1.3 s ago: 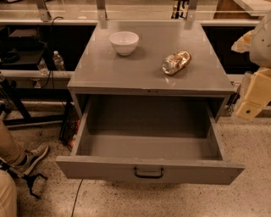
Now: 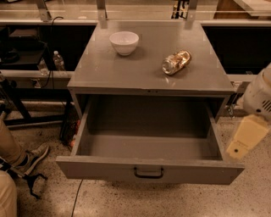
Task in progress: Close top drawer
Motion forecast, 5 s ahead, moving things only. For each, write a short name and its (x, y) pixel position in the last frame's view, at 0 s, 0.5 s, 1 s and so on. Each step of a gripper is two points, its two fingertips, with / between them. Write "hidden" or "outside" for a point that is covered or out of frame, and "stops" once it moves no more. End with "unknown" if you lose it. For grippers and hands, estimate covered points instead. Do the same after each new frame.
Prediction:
gray drawer with black handle: (149, 142) (149, 142) (149, 142) (149, 142) (149, 142) (149, 142) (149, 141) (149, 133) (149, 131) (149, 127) (149, 124)
robot gripper with yellow fingers: (228, 161)/(237, 103) (218, 190)/(222, 159) (207, 208)/(210, 193) (209, 202)/(210, 192) (213, 196)/(209, 189) (209, 190)/(205, 183) (204, 184)/(199, 178) (193, 172)/(189, 165) (189, 166)/(185, 159) (184, 159)/(180, 151) (178, 151)/(175, 144)

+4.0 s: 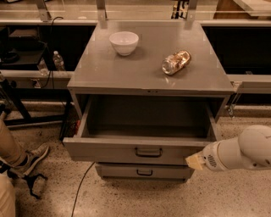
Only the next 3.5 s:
gray drawer with black handle: (149, 131) (149, 127) (149, 124) (149, 120) (148, 117) (148, 115) stops
robot gripper with yellow fingers: (189, 166)/(185, 159) (184, 159)/(180, 151) (178, 151)/(175, 144) (174, 144)/(171, 137) (171, 136)/(168, 130) (169, 131)/(166, 125) (174, 134)/(170, 128) (178, 137)/(175, 131)

